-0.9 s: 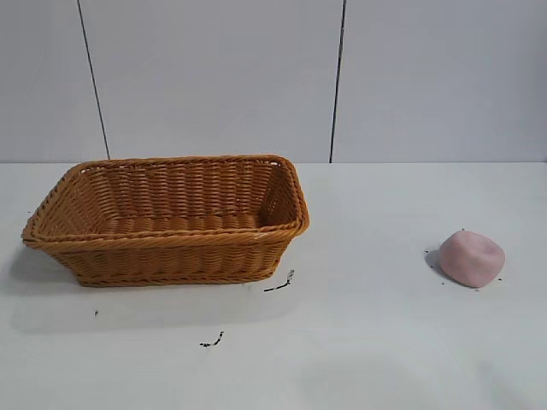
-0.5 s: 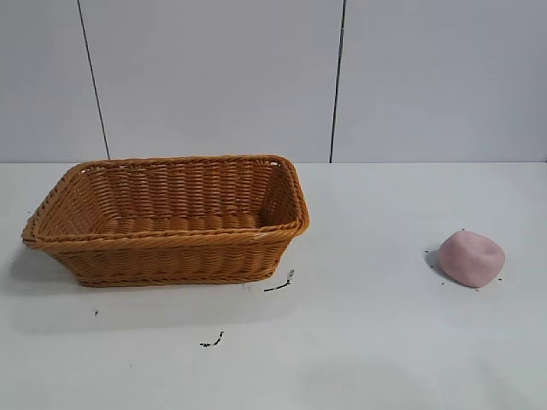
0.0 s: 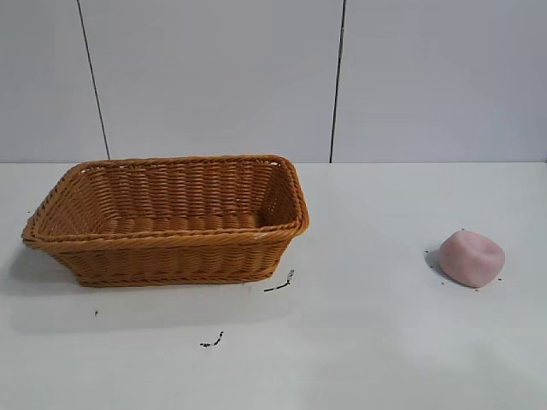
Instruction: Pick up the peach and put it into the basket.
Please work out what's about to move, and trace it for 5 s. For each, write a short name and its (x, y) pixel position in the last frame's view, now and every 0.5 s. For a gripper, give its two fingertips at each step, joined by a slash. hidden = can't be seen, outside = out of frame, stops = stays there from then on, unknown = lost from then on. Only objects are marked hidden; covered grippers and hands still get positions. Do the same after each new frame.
pink peach: (472, 258) (472, 258) (472, 258) (472, 258) (469, 243) (458, 182) (446, 121) (397, 106) (298, 149) (199, 192) (183, 215)
black gripper: outside outside (473, 196)/(544, 199) (444, 230)/(528, 233) (432, 244)/(508, 245) (428, 184)/(488, 180) (424, 125)/(468, 115) (379, 111)/(413, 98) (281, 155)/(312, 142) (183, 199)/(212, 185) (151, 152)/(221, 138)

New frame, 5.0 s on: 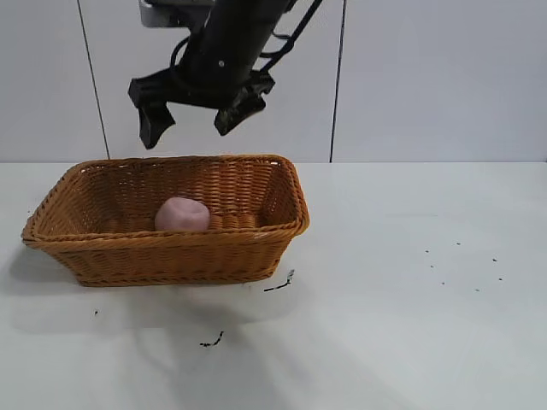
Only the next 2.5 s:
black gripper: (149, 148)/(222, 134) (288, 91)/(354, 88) (407, 87)/(478, 88) (433, 76)/(509, 78) (530, 119)/(545, 120) outside

